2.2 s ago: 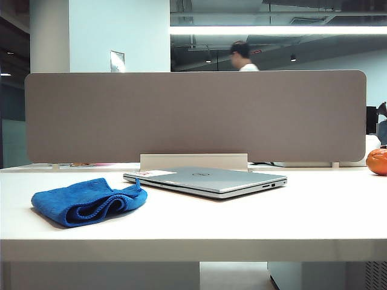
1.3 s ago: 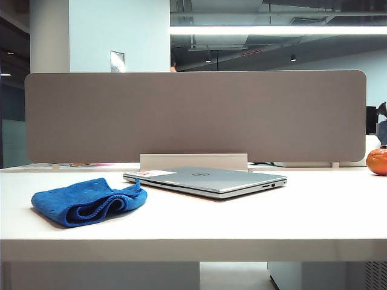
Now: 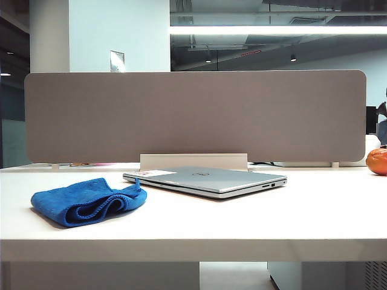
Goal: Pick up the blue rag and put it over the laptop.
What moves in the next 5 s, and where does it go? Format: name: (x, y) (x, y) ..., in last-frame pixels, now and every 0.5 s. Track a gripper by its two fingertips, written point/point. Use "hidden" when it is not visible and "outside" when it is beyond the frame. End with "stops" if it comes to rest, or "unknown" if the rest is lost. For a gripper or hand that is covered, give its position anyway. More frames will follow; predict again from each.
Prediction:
blue rag: (88, 202) (88, 202) (88, 202) (88, 202) (88, 202) (88, 202) (88, 202) (88, 202) (102, 203) (120, 185) (147, 151)
robot's left gripper: outside outside outside outside (7, 105)/(8, 105) (31, 161)/(32, 161) (24, 179)/(48, 171) (16, 204)/(51, 192) (48, 197)/(61, 193) (66, 185)/(67, 185) (136, 111)/(137, 111)

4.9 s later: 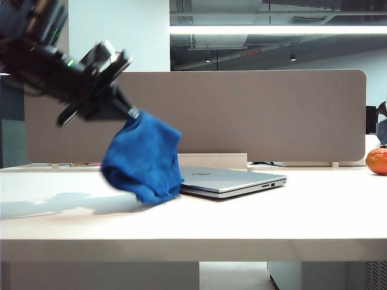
blue rag: (144, 158) (168, 118) (202, 125) (236, 145) (206, 166) (201, 170) stops
robot's left gripper: (129, 122)/(130, 121) (151, 72)/(152, 71) (198, 79)/(199, 78) (214, 114)/(215, 114) (176, 147)/(177, 147) (149, 157)/(181, 158) (129, 109)/(135, 109) (108, 79)/(109, 79) (76, 24)/(77, 24) (39, 58)/(40, 58) outside/(0, 74)

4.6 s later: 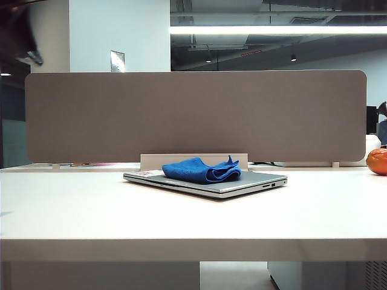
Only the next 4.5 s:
robot's left gripper: (31, 61)/(31, 61) outside outside outside outside outside outside stops

